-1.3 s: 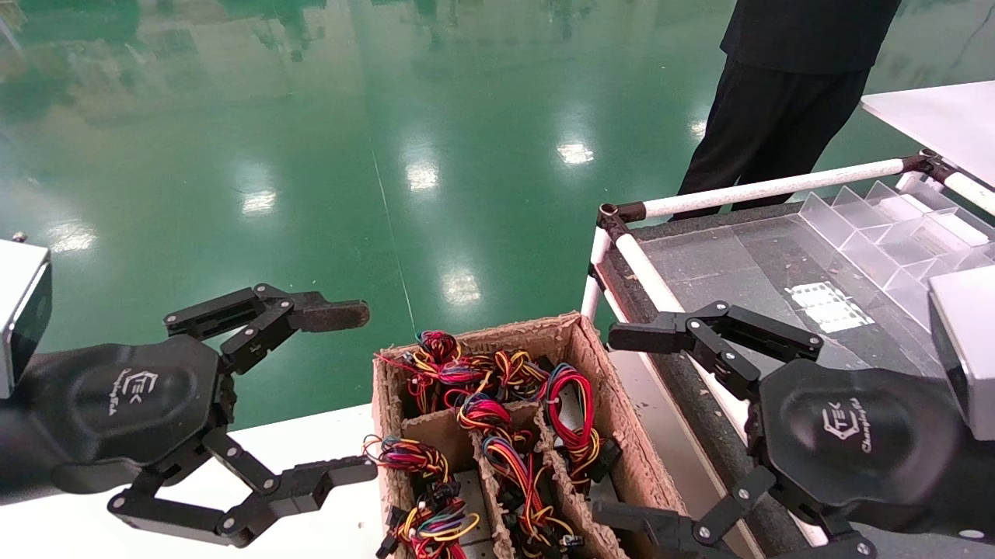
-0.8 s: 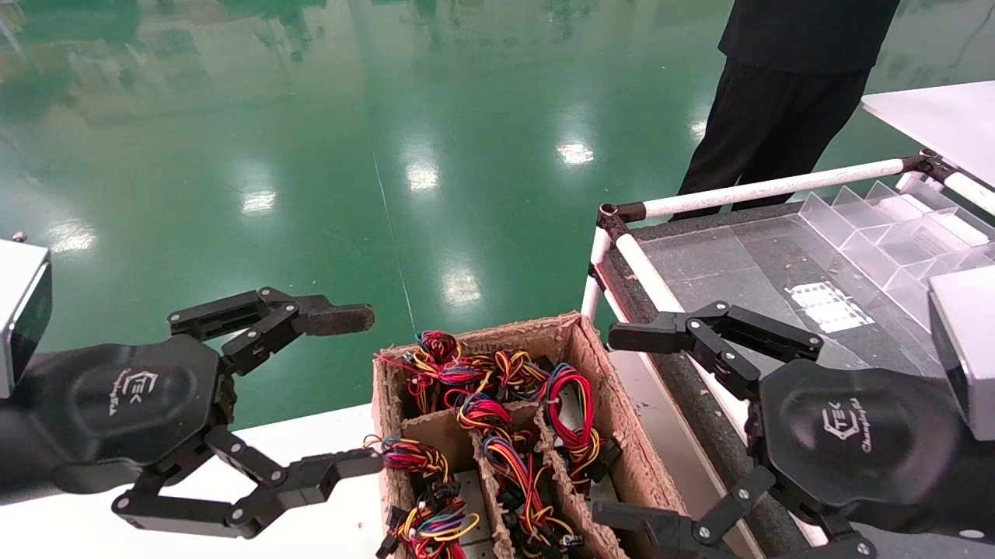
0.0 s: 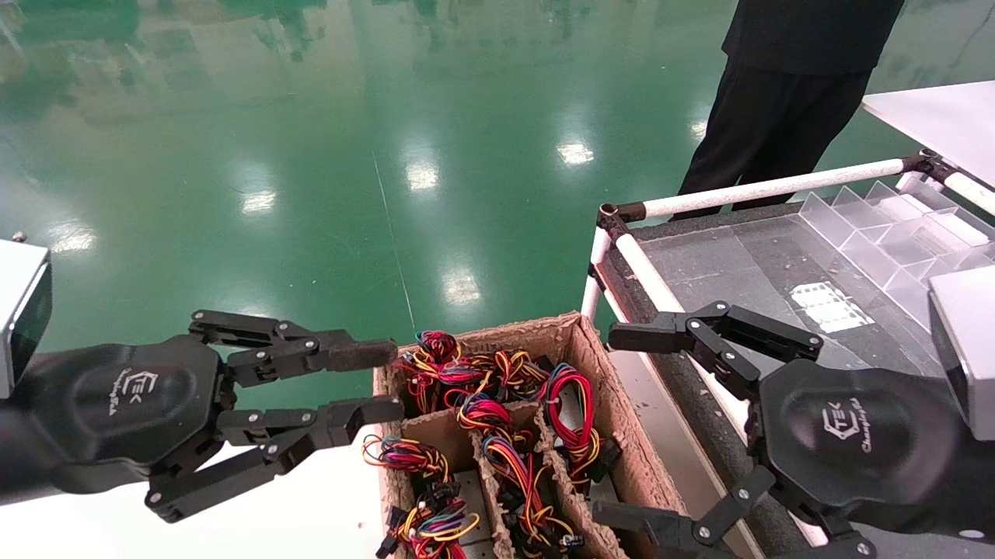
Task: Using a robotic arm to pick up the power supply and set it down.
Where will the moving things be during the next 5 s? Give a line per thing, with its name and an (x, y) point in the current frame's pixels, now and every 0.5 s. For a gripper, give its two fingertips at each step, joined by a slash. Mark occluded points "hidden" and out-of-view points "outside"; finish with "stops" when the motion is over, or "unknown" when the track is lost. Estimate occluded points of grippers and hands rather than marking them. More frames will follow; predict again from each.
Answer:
grey power supply with coloured cables: (581, 469) (581, 469) (581, 469) (581, 469) (581, 469) (581, 469) (582, 466) (582, 462) (583, 458) (615, 350) (654, 254)
robot's left gripper: (396, 414)/(394, 343) (401, 386)/(400, 366) (401, 382)/(401, 370) (399, 403)/(397, 351) (386, 439)/(384, 325) (371, 463)/(371, 311) stops
robot's right gripper: (600, 510)/(608, 369) (600, 510)/(608, 369) (600, 505)/(609, 367) (591, 434)/(610, 336) (590, 419)/(603, 346) (582, 421)/(591, 355) (571, 415)/(580, 365) (566, 406)/(570, 383) (561, 378)/(562, 371) (588, 263)/(589, 257) (681, 85)/(685, 79)

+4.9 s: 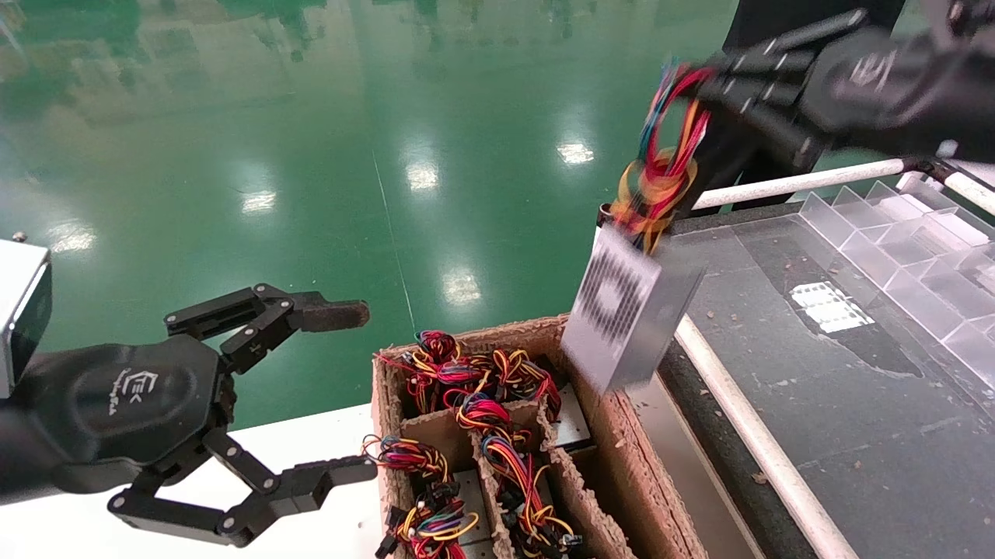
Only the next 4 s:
grey power supply with coloured cables: (641, 264) (710, 215) (745, 181) (717, 186) (678, 201) (665, 202) stops
robot's right gripper: (661, 115)/(664, 109) (741, 45)/(745, 40) (770, 62)/(774, 58) (734, 77)/(738, 73) (685, 100)/(688, 95) (673, 108)/(677, 102) (680, 83)/(696, 63) (678, 52)/(719, 15) (658, 101)/(708, 50)

